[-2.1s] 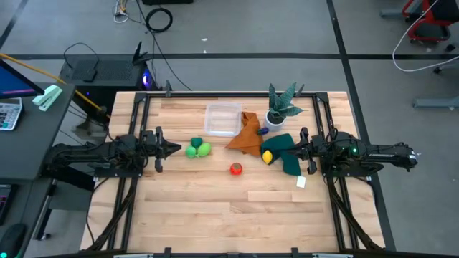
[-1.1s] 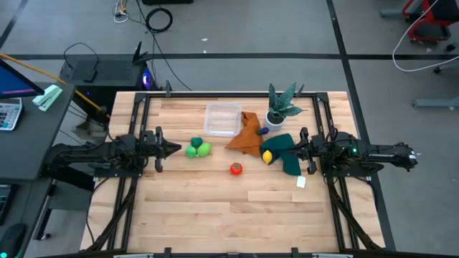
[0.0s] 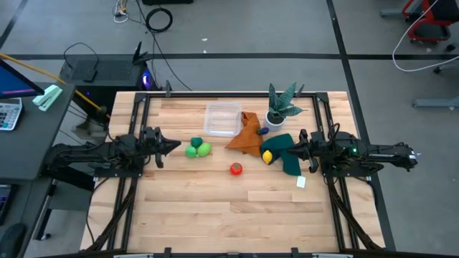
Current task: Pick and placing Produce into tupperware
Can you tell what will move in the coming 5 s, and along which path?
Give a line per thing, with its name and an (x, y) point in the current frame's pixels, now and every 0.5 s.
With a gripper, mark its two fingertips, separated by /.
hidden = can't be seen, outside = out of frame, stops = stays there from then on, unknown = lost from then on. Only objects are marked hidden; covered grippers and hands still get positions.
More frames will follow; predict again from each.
robot's left gripper: (181, 143)/(181, 143) (181, 141)/(181, 141) (175, 141)/(175, 141) (181, 142)/(181, 142) (199, 157)/(199, 157) (201, 172)/(201, 173) (190, 167)/(190, 168) (182, 151)/(182, 151) (182, 139)/(182, 140) stops
robot's right gripper: (286, 150)/(286, 150) (291, 136)/(291, 136) (282, 127)/(282, 127) (268, 141)/(268, 141) (289, 174)/(289, 174) (300, 187)/(300, 187) (280, 187)/(280, 187) (265, 170)/(265, 170) (273, 164)/(273, 164) (275, 176)/(275, 176) (278, 174)/(280, 172)

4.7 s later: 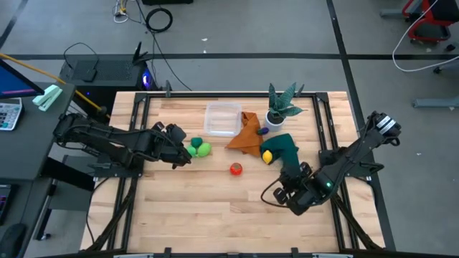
yellow lemon: (267, 157) (267, 157) (267, 157) (267, 157) (267, 156) hidden hidden (259, 156) (250, 145) (242, 135) (232, 127)
robot's right gripper: (279, 178)/(279, 178) (271, 172)/(275, 167) (267, 163)/(275, 153) (266, 159)/(275, 149) (264, 159)/(273, 150) (260, 158)/(269, 148) (259, 159)/(265, 153) (254, 160)/(258, 154) (246, 161)/(249, 155) (236, 145)/(239, 138) (231, 122)/(234, 114)

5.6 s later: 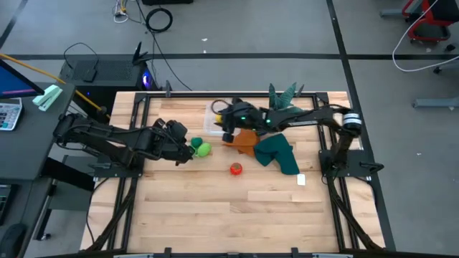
yellow lemon: (220, 118) hidden hidden hidden hidden hidden hidden hidden hidden (229, 131) (229, 131)
robot's right gripper: (215, 121)/(217, 114) (214, 120)/(217, 113) (217, 120)/(220, 114) (220, 124)/(223, 117) (221, 125)/(224, 119) (222, 126)/(226, 120) (224, 128)/(227, 122) (224, 128)/(227, 122) (225, 129)/(228, 122) (215, 117)/(218, 109) (221, 116)/(223, 108)

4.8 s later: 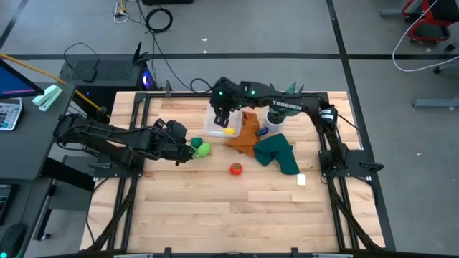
robot's left gripper: (184, 132)/(186, 134) (184, 132)/(186, 134) (186, 139)/(187, 141) (187, 146)/(189, 149) (188, 146)/(190, 149) (197, 159)/(198, 163) (199, 164)/(199, 168) stops
robot's right gripper: (216, 111)/(218, 103) (233, 131)/(234, 122) (245, 147)/(248, 136) (254, 170)/(258, 160) (248, 188)/(252, 179) (244, 172)/(248, 163) (242, 171)/(245, 161) (239, 175)/(242, 162) (235, 176)/(239, 161) (233, 176)/(236, 163) (233, 174)/(235, 165)

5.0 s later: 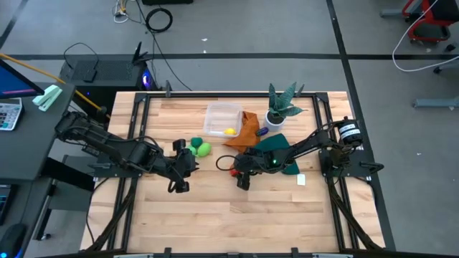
red tomato: (235, 170) (231, 169) (224, 158) (224, 145) (224, 124) (224, 118) hidden hidden hidden hidden hidden
robot's left gripper: (199, 165)/(199, 168) (199, 165)/(199, 168) (199, 165)/(199, 168) (187, 152)/(187, 155) (181, 149)/(182, 152) (180, 132)/(181, 135) (181, 122)/(182, 124) (182, 121)/(183, 122) (185, 122)/(186, 124) stops
robot's right gripper: (233, 174)/(235, 165) (228, 174)/(230, 164) (222, 162)/(225, 152) (222, 148)/(225, 139) (220, 127)/(224, 118) (221, 119)/(226, 111) (219, 121)/(224, 114) (216, 117)/(221, 110) (219, 120)/(224, 113) stops

